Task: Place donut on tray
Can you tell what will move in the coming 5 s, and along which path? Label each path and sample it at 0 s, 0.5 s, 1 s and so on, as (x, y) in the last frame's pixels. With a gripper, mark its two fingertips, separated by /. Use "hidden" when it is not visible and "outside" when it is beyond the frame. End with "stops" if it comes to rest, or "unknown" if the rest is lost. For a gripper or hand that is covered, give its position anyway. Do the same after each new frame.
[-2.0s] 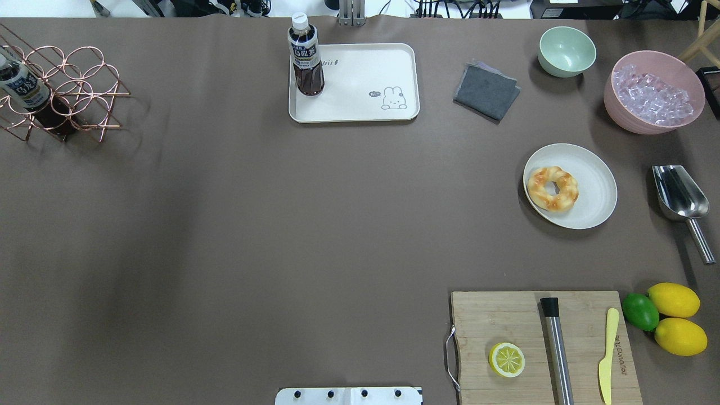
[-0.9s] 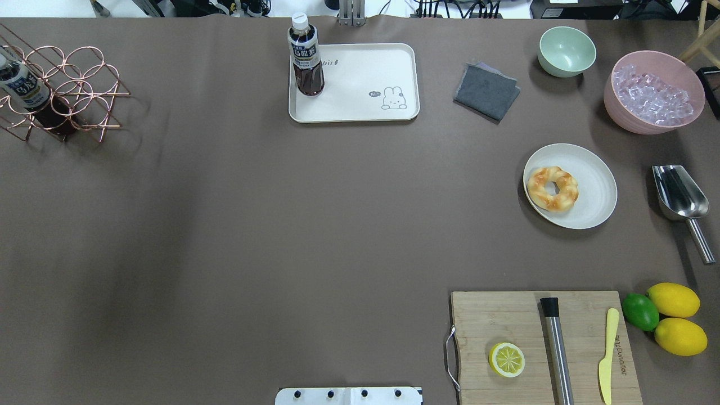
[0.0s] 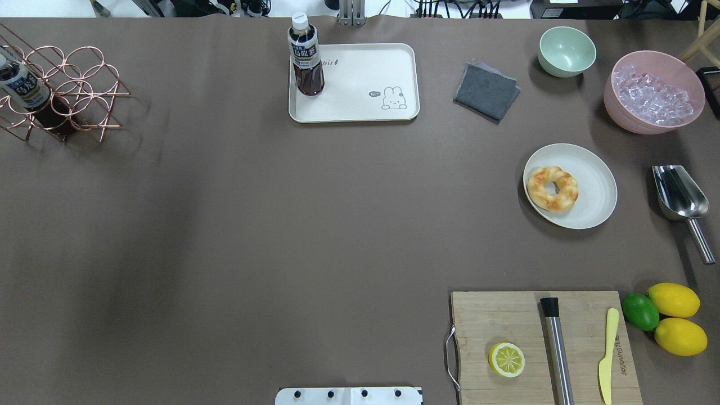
black robot gripper: outside outside outside outside outside outside (700, 154)/(708, 154) (628, 159)/(637, 157) (609, 170)/(618, 167) (593, 180)/(602, 177) (593, 186)/(602, 183)

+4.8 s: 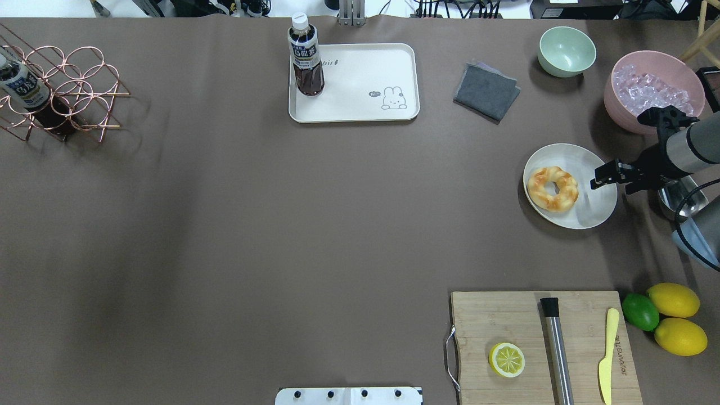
white round plate: (570, 186) (569, 185) (555, 181) (515, 151) (474, 121) (430, 97) (398, 78) (382, 66) (377, 71) stops
golden glazed donut: (554, 189) (552, 189) (538, 184) (497, 154) (455, 123) (412, 99) (382, 81) (368, 69) (363, 70) stops
black robot gripper: (592, 185)/(603, 181) (596, 187)/(601, 185) (594, 183)/(598, 182) (554, 156)/(558, 155) (514, 128)/(519, 128) (471, 103)/(474, 102) (432, 69)/(435, 72) (410, 50)/(413, 55) (400, 51)/(405, 63) (427, 52)/(430, 68) (469, 53)/(470, 69)

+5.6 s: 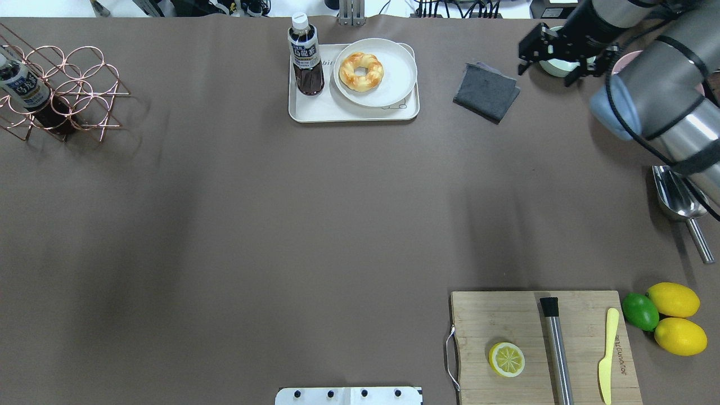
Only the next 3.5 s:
black robot gripper: (522, 54)/(520, 71) (667, 114)/(664, 132) outside outside outside outside outside outside

